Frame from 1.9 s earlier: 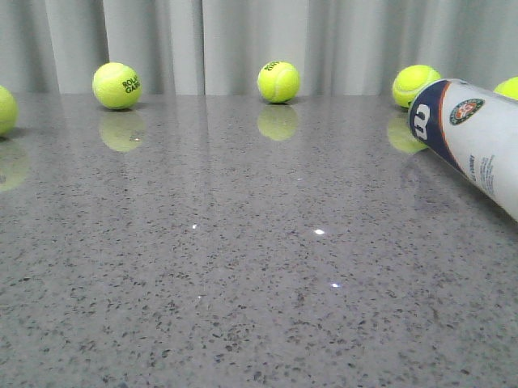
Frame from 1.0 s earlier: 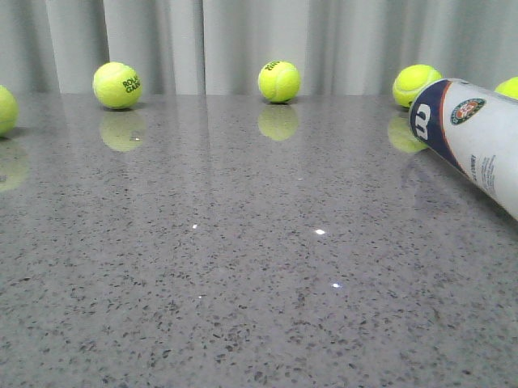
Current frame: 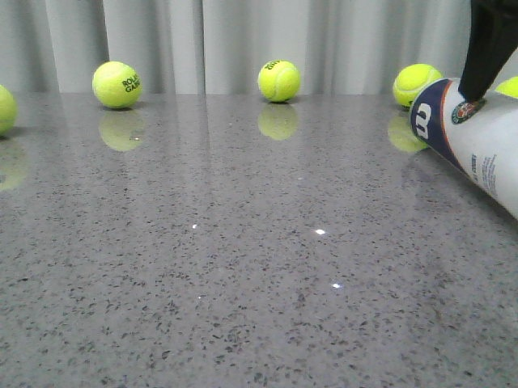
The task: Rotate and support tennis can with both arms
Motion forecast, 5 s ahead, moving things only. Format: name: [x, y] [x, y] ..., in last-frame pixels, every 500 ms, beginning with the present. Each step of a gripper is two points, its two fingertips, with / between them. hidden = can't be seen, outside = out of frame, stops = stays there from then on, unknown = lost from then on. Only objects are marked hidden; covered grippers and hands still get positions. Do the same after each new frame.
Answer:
white and blue tennis can: [481, 141] [484, 141] [363, 82] [339, 117] [320, 143] [316, 139] [312, 134] [317, 143] stops
robot's right gripper: outside [493, 168]/outside [348, 124]/[367, 104] [333, 191]/[313, 157] [337, 200]/[315, 161] [359, 102]/[348, 70] outside outside outside outside outside

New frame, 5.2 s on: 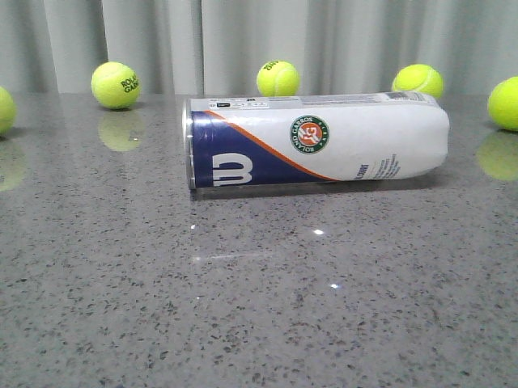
white and blue tennis can: [315, 141] [313, 135] [315, 139] [313, 137] [327, 128] [325, 82] [291, 24] [221, 14] [168, 38] [168, 47] [168, 56]
robot's left gripper: outside outside outside [146, 110]/[172, 64] [254, 116]/[272, 80] [281, 65]/[283, 61] outside outside outside outside outside

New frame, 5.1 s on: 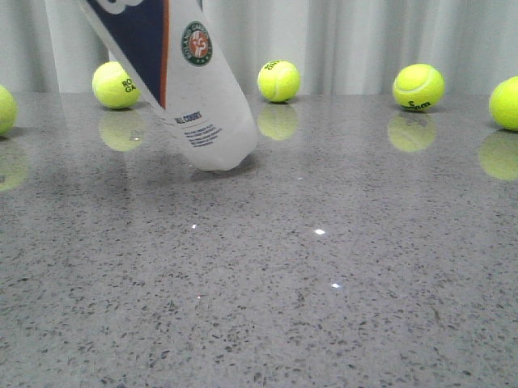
white and blue tennis can: [168, 58] [199, 51] [219, 49] [230, 48] stops

